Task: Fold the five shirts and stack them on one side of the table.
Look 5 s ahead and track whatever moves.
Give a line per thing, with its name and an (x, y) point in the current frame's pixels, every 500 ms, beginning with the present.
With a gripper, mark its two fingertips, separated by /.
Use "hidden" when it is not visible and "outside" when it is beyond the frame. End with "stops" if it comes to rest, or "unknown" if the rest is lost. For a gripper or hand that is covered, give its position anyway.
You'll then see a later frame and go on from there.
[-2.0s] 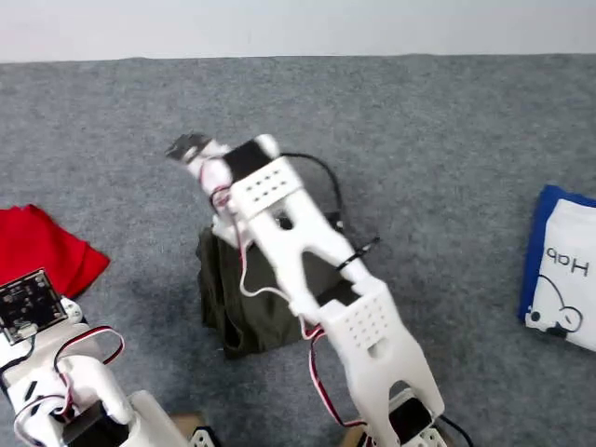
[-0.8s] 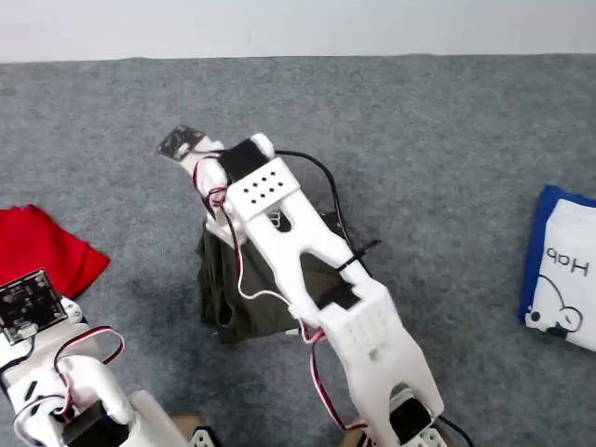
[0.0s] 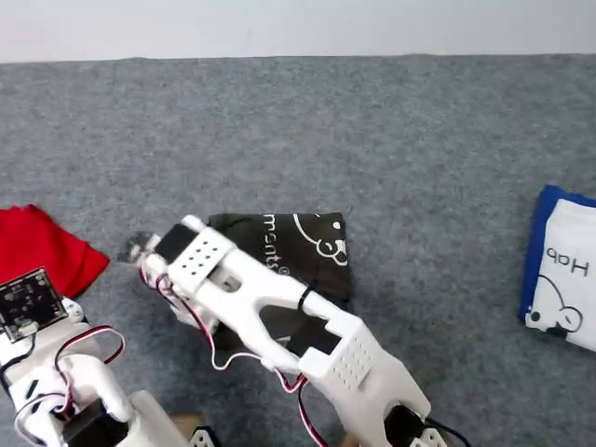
dark olive printed shirt: (276, 277) (276, 277) (276, 277) (276, 277) (277, 278) (277, 278) (277, 278) (280, 267) (284, 255) (286, 250) (286, 250)
right gripper: (210, 311)/(220, 304) (242, 254)/(251, 248) (305, 264)/(317, 259) (326, 308)/(337, 304) (319, 292)/(330, 287) (329, 241)/(341, 238) (321, 243)/(332, 239) (326, 226)/(336, 221) (323, 205)/(333, 200) (326, 207)/(337, 203) (337, 229)/(348, 224)

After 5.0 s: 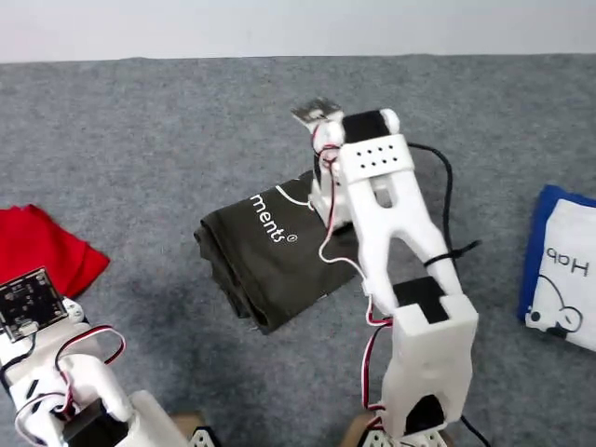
dark olive printed shirt: (286, 250) (286, 250) (292, 252) (292, 252) (292, 252) (292, 252) (290, 254) (303, 263) (350, 263) (399, 236) (399, 232)
left gripper: (28, 318)/(41, 313) (28, 318)/(41, 313) (29, 318)/(42, 313) (42, 313)/(55, 308) stops
right gripper: (337, 229)/(348, 224) (354, 256)/(365, 252) (365, 259)/(376, 256) (354, 270)/(388, 265) (339, 264)/(397, 252) (341, 263)/(406, 258) (331, 265)/(378, 257) (348, 270)/(370, 266) (405, 257)/(417, 253) (462, 213)/(472, 208) (455, 193)/(482, 190)

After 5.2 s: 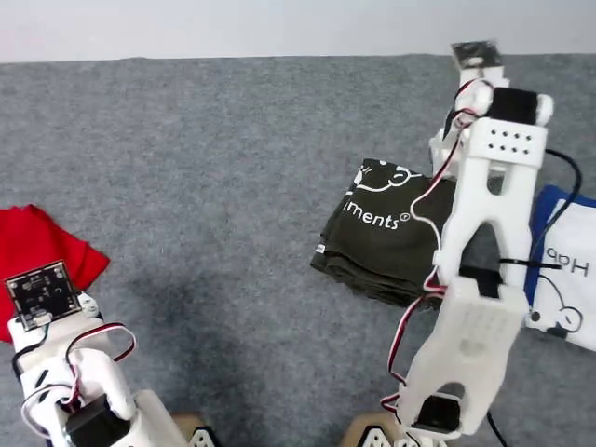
dark olive printed shirt: (399, 233) (399, 233) (399, 233) (399, 233) (399, 233) (399, 233) (399, 233) (398, 231) (397, 231) (390, 230) (383, 228)
left gripper: (44, 313)/(57, 308) (46, 312)/(59, 307) (45, 312)/(61, 307) (31, 311)/(63, 308) (11, 302)/(60, 309) (12, 302)/(60, 309) (15, 306)/(61, 310) stops
right gripper: (451, 186)/(489, 184) (419, 261)/(461, 258) (397, 286)/(447, 295) (363, 289)/(415, 276) (348, 284)/(396, 266) (343, 277)/(385, 249) (338, 263)/(374, 237) (346, 250)/(359, 241) (347, 250)/(359, 243) (333, 233)/(345, 227) (319, 217)/(331, 211)

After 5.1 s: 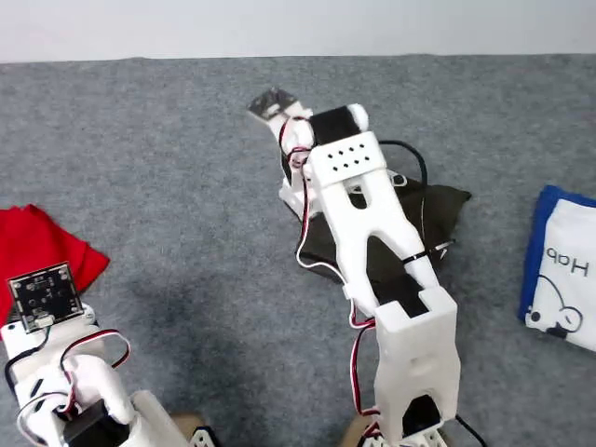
dark olive printed shirt: (382, 228) (387, 231) (391, 234) (394, 236) (394, 236) (394, 235) (393, 233) (407, 232) (469, 243) (531, 253) (571, 259)
right gripper: (317, 214)/(328, 208) (370, 220)/(390, 212) (423, 225)/(452, 217) (439, 226)/(482, 222) (419, 224)/(473, 239) (404, 233)/(451, 244) (413, 232)/(431, 236) (431, 225)/(444, 228) (492, 235)/(504, 239) (553, 245)/(564, 250) outside

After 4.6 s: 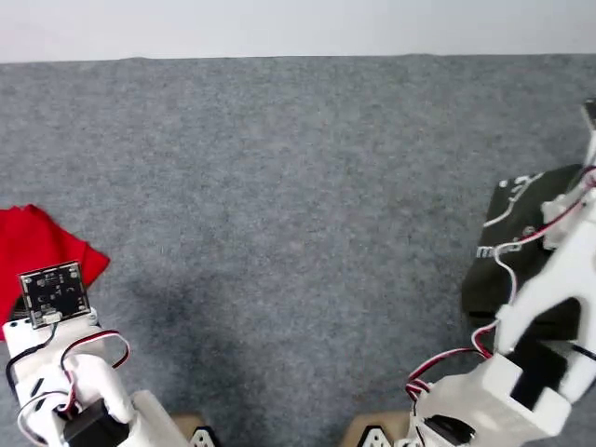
dark olive printed shirt: (543, 255) (577, 260) (579, 269) (590, 266) stops
left gripper: (21, 299)/(68, 306) (21, 299)/(68, 306) (21, 299)/(68, 306) (21, 299)/(68, 306) (21, 299)/(68, 306) (28, 306)/(71, 308) (37, 309)/(77, 309) (32, 296)/(74, 299) (19, 277)/(65, 285) (6, 257)/(56, 270) (11, 249)/(24, 253)
right gripper: (565, 247)/(575, 252) outside outside outside outside outside (551, 307)/(570, 317) (541, 306)/(559, 314) (525, 303)/(541, 310) (508, 300)/(523, 306) (505, 299)/(520, 305)

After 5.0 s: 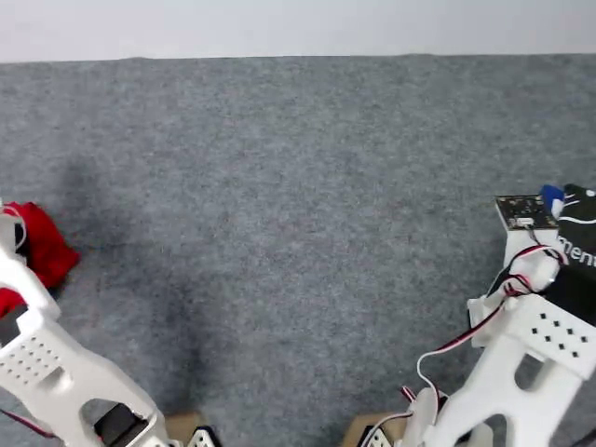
red shirt: (22, 260) (67, 210) (53, 205) (15, 266) (11, 264) stops
teal shirt: hidden (82, 260) (91, 258) (57, 289) (55, 291) stops
left gripper: (11, 249)/(24, 253) (73, 181)/(84, 184) (51, 183)/(62, 186) outside (29, 264)/(67, 269) (34, 272)/(74, 278) outside (45, 241)/(89, 246) (48, 245)/(88, 249) (54, 250)/(87, 252) (64, 251)/(85, 254)

